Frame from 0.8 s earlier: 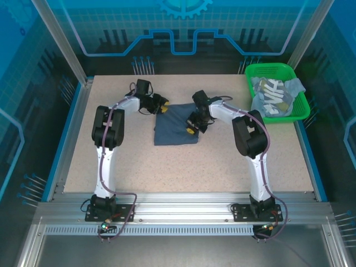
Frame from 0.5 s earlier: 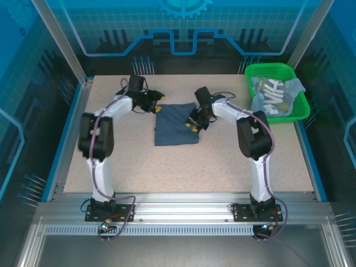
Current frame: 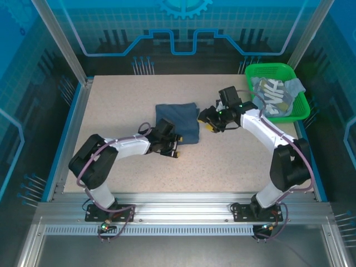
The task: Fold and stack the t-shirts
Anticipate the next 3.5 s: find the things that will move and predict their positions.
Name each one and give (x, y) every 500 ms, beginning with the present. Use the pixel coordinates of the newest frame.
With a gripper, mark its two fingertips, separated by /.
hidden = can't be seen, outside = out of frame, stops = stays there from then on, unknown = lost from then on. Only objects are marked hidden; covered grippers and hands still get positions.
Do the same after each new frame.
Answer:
folded dark blue t-shirt: (177, 125) (177, 119) (139, 103) (115, 92) stops
robot's left gripper: (178, 152)/(181, 142) (180, 138)/(180, 134) (138, 120)/(137, 118) (114, 105)/(114, 103) (120, 99)/(119, 91) (115, 96)/(121, 78) (88, 132)/(108, 121) (107, 137)/(126, 133)
robot's right gripper: (199, 121)/(205, 127) (205, 126)/(211, 131) (209, 128)/(215, 134) (210, 131)/(216, 137) (208, 127)/(214, 133) (213, 109)/(228, 119) (237, 117)/(258, 123) (239, 135)/(259, 136)

